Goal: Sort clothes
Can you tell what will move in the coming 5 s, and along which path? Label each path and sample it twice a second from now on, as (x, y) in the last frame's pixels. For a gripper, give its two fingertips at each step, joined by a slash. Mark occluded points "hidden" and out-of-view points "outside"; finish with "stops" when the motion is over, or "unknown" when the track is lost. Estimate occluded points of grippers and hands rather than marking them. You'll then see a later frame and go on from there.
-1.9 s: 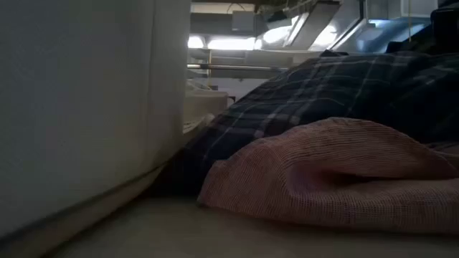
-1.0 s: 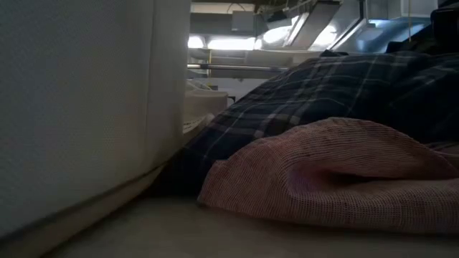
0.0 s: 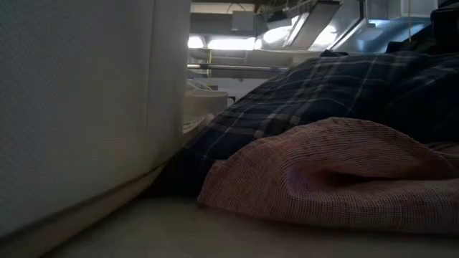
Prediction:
black robot gripper: (416, 104)/(452, 104) (416, 104)/(452, 104) (415, 103)/(451, 103) (411, 97)/(446, 97) (402, 72)/(437, 72) (398, 4)/(412, 6) outside outside outside outside (290, 115)/(366, 111)

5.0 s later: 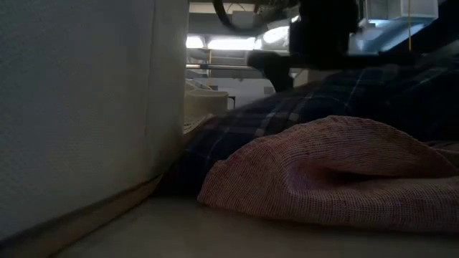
navy plaid shirt: (324, 124) (330, 126) (323, 93) (331, 84) (339, 75) (348, 66) (346, 79) (345, 92) stops
white garment with black lettering: (208, 136) (208, 136) (207, 120) (208, 122) (208, 124) stops
black robot gripper: (290, 115)/(366, 111) (316, 111)/(331, 110) (328, 32)/(341, 32) outside outside outside outside (323, 57)/(339, 60) (323, 57)/(339, 59) (320, 54)/(334, 56) (317, 55)/(329, 56)

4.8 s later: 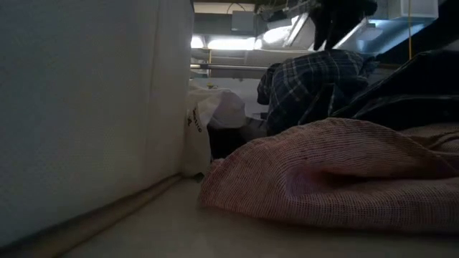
navy plaid shirt: (344, 95) (344, 95) (344, 96) (343, 77) (341, 54) (349, 47) (355, 42) hidden hidden hidden hidden
black robot gripper: (316, 50)/(328, 52) (319, 62)/(330, 62) (323, 73)/(333, 73) outside outside outside outside outside (326, 86)/(342, 88) (331, 47)/(343, 50) (377, 55)/(395, 57)

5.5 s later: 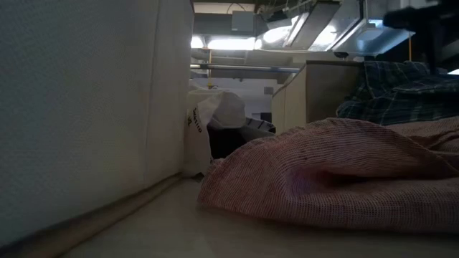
green and blue plaid garment: (405, 104) (400, 104) (398, 98) hidden hidden hidden (361, 33) (360, 33) (365, 35) hidden hidden
pink checked shirt: (341, 178) (341, 176) (341, 176) (355, 139) (354, 129) (348, 126) (344, 125) (344, 125) (344, 125) (346, 121) (347, 115)
black robot gripper: (433, 76)/(458, 75) (397, 93)/(441, 100) (414, 75)/(426, 76) outside outside outside (355, 38)/(367, 40) (361, 20)/(373, 16) (370, 38)/(385, 42) outside outside

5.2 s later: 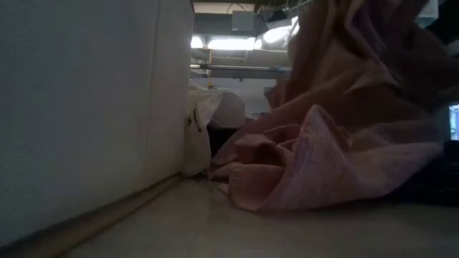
green and blue plaid garment: hidden hidden (319, 58) (319, 52) (319, 49) (328, 34) (342, 24) (355, 34) hidden hidden hidden
pink checked shirt: (348, 113) (350, 115) (344, 132) (344, 129) stops
black robot gripper: outside outside (350, 55)/(371, 59) (342, 27)/(363, 36) (329, 22)/(351, 32) outside outside outside (341, 76)/(355, 78) (360, 81)/(381, 84) (379, 86)/(406, 89)

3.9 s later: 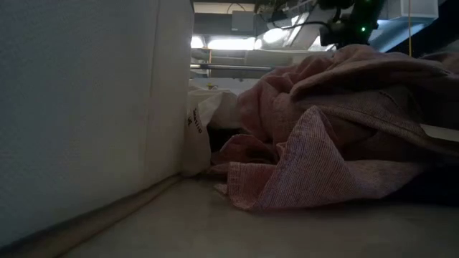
pink checked shirt: (343, 126) (343, 126) (342, 127) (342, 127) (336, 128) (330, 129) (330, 129) (330, 129) (330, 129) (331, 127) (335, 121)
dark navy garment: (432, 181) (432, 181) (432, 181) (432, 181) (431, 182) (430, 183) (430, 183) (430, 183) (430, 183) (432, 171) (439, 108)
white garment with black lettering: (209, 125) (209, 125) (209, 125) (209, 125) (205, 129) (202, 133) stops
black robot gripper: (337, 75)/(350, 77) (356, 80)/(376, 83) (375, 85)/(401, 88) (394, 90)/(427, 93) (392, 66)/(411, 65) (389, 42)/(396, 37) outside outside outside outside outside

